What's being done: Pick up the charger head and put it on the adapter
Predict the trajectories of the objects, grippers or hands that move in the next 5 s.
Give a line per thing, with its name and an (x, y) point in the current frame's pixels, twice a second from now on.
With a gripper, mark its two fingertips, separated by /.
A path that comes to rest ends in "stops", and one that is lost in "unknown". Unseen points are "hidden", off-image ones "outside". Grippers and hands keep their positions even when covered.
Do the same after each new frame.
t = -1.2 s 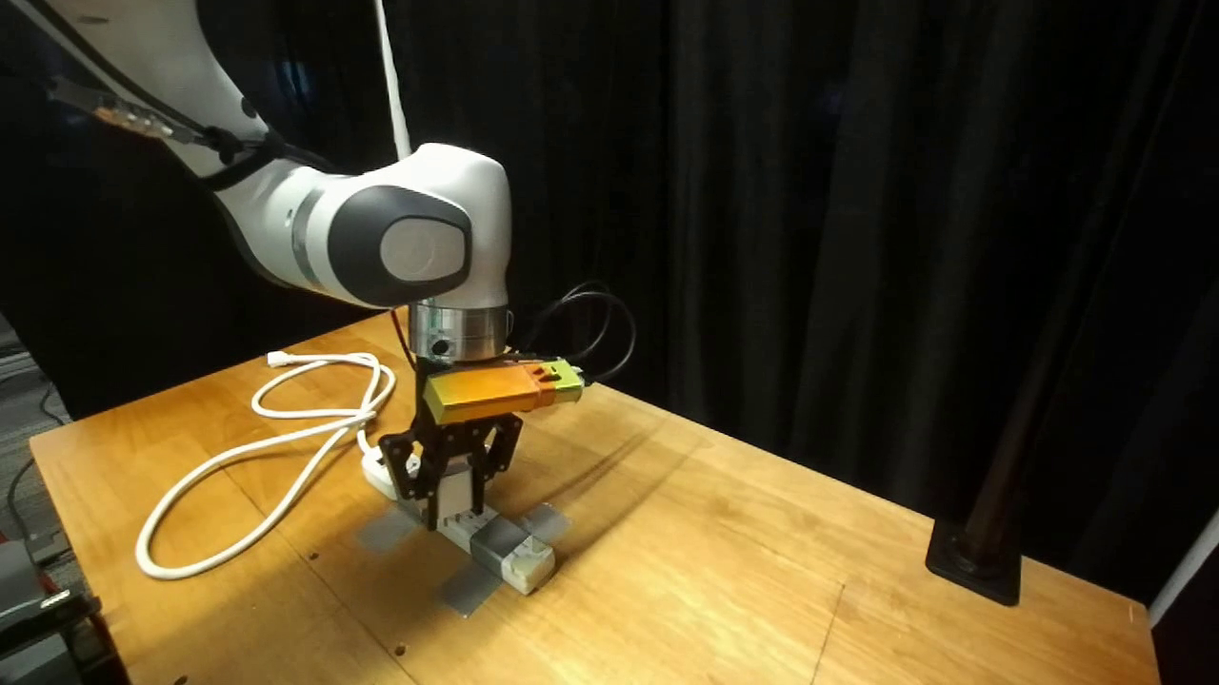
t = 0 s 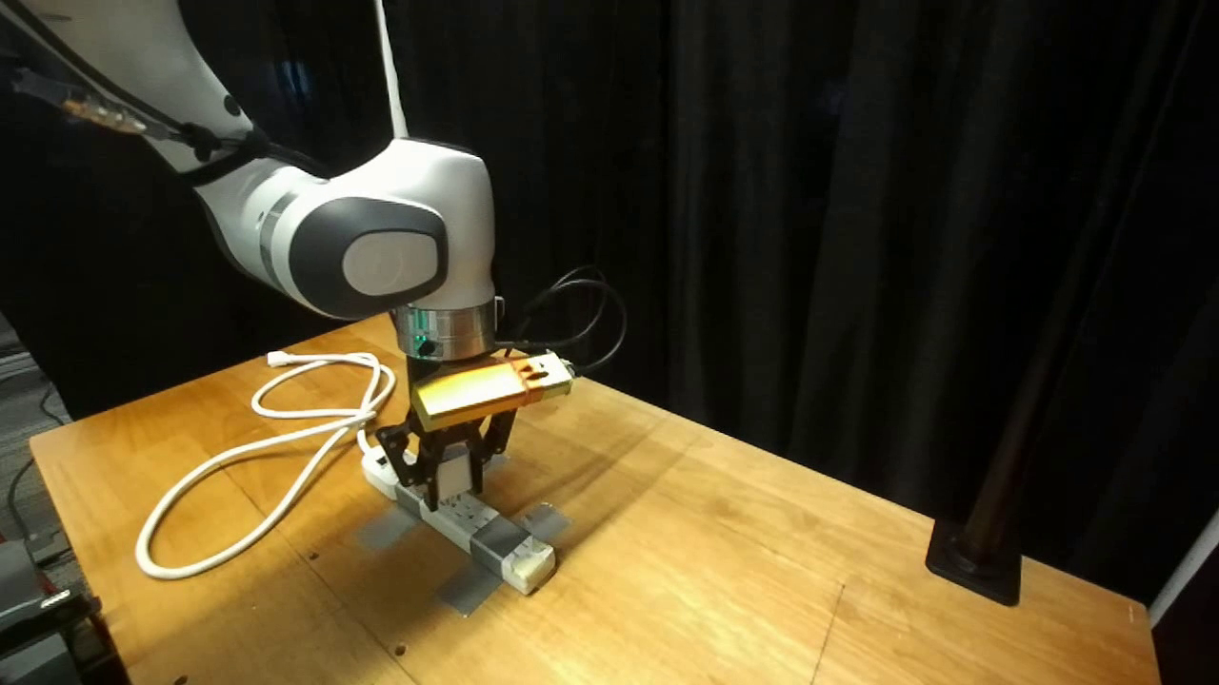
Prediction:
white charger head: (451, 472) (455, 479) (460, 484) (464, 485) (465, 486) (466, 490) stops
gripper: (473, 491)/(434, 507) (472, 501)/(433, 516) (480, 501)/(441, 516) (483, 501)/(445, 517) (482, 502)/(448, 520) (482, 503)/(451, 524) (494, 501)/(442, 535) (517, 474)/(453, 511) (510, 437)/(475, 452) (478, 463)/(473, 466) (467, 474)/(460, 477)

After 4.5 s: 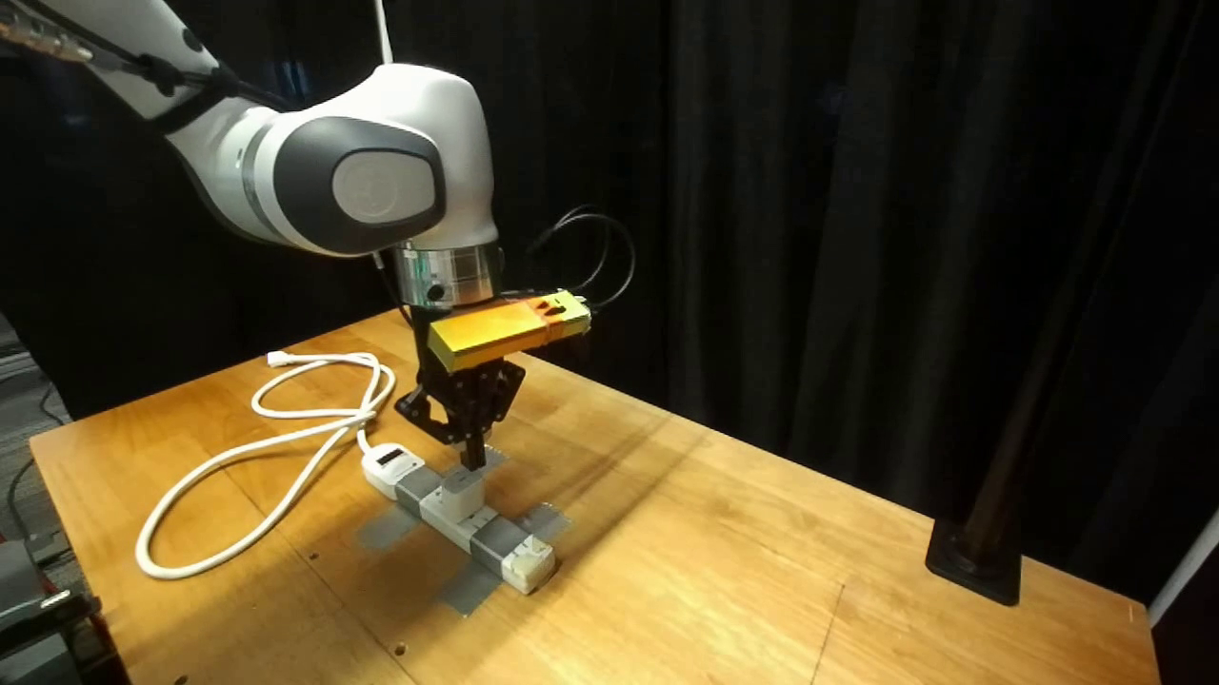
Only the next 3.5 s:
gripper: (478, 465)/(472, 468) (466, 475)/(459, 478) (459, 479)/(452, 483) (458, 478)/(451, 482) (457, 480)/(450, 483) (458, 480)/(451, 484) (458, 481)/(451, 484) (463, 481)/(437, 493)

